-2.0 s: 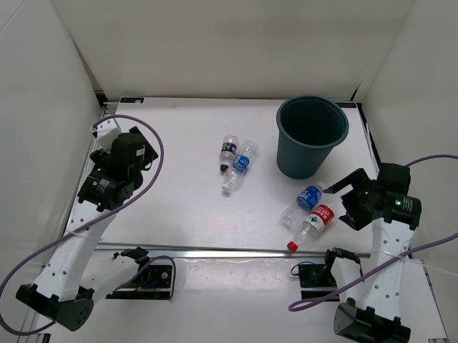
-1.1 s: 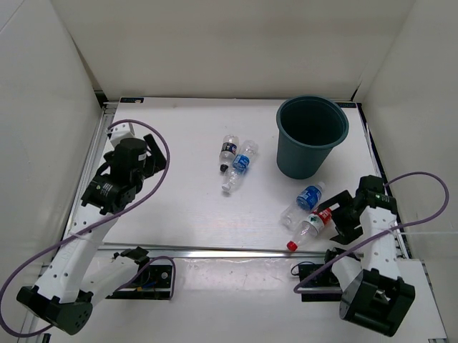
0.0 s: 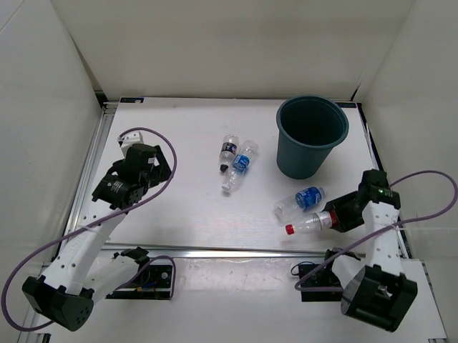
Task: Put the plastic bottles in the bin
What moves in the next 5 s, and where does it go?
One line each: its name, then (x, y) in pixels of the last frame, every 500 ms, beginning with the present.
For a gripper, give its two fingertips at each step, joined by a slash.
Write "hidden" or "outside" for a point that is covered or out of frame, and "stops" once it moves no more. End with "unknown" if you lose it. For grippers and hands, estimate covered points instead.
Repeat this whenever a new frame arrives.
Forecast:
clear bottle with red label and cap: (318, 222) (325, 129) (318, 98) (305, 135) (306, 145) (302, 145) (305, 145) (304, 146) (302, 145) (305, 146) (307, 145)
small bottle with dark label and black cap: (228, 152) (228, 152) (228, 152) (228, 152) (228, 153) (228, 153) (224, 150) (233, 83) (289, 61) (296, 89) (305, 129)
robot's left gripper: (140, 179)/(166, 169) (144, 181)/(170, 172) (151, 156)/(177, 151) (191, 112)/(214, 108) (212, 136)/(232, 136) (222, 147)/(241, 148) (225, 153)/(233, 153) (223, 64)/(233, 62) (283, 53)/(291, 50) (291, 71)/(306, 66) (242, 92)/(264, 94)
robot's right gripper: (324, 212)/(331, 226) (353, 102)/(360, 118) (325, 75)/(338, 85) (326, 90)/(350, 106) (331, 113)/(357, 130) (331, 122)/(357, 138) (332, 123)/(359, 139) (339, 124)/(365, 142) (371, 130)/(394, 156) (377, 143)/(400, 170) (333, 185)/(349, 210)

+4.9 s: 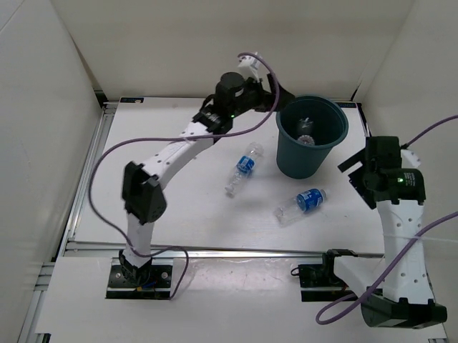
wide clear bottle with blue label: (301, 204) (299, 203) (298, 201) (302, 201) (320, 167) (325, 124) (306, 132) (301, 137) stops
slim clear bottle with blue label: (244, 168) (244, 168) (244, 168) (244, 168) (244, 168) (244, 168) (244, 168) (244, 168) (246, 173) (237, 121) (256, 59)
robot's left gripper: (273, 94)/(293, 95) (168, 114)/(194, 115) (164, 141)/(192, 142) (160, 147)/(187, 146) (157, 152)/(185, 150) (166, 152)/(193, 151) (187, 124)/(210, 123) (231, 143)/(249, 147) (243, 158)/(259, 162) (237, 145)/(246, 148) (240, 5)/(250, 5)
robot's right gripper: (345, 171)/(365, 196) (310, 201)/(321, 225) (303, 186)/(314, 208) (304, 196)/(313, 212) (330, 145)/(339, 163) (349, 75)/(363, 93) (335, 82)/(355, 103) (339, 111)/(358, 133) (345, 118)/(366, 139) (347, 131)/(367, 153) (354, 140)/(373, 164)

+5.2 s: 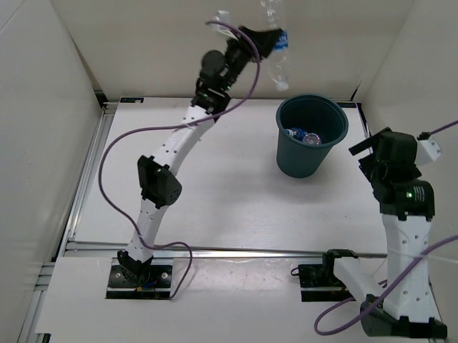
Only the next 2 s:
slim clear bottle with blue label: (277, 41) (290, 73) (315, 108) stops
robot's left gripper: (271, 30)/(279, 28) (287, 65)/(295, 61) (287, 91)/(307, 95) (161, 137)/(190, 135) unknown
robot's right gripper: (359, 147)/(377, 173) (363, 162)/(380, 188) (362, 163)/(380, 189) (334, 171)/(357, 190) unknown

